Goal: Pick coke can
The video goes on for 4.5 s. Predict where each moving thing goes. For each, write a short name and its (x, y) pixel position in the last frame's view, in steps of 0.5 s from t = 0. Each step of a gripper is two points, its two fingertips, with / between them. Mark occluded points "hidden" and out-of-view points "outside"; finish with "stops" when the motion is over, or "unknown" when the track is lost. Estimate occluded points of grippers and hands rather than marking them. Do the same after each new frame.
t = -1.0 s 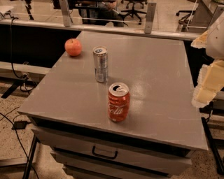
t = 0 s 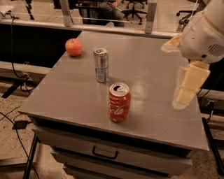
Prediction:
red coke can: (119, 102) (119, 102) (119, 102) (119, 102) (119, 102) (119, 102) (119, 102) (118, 102) (116, 100) (115, 98)
robot gripper: (162, 49)/(176, 107) (149, 49)/(166, 109) (136, 50)/(155, 110) (125, 51)/(145, 111) (114, 53)/(134, 112) (108, 59)/(128, 115) (108, 65)/(125, 118) (109, 70)/(123, 116) (106, 81)/(114, 108) (106, 83)/(111, 104)

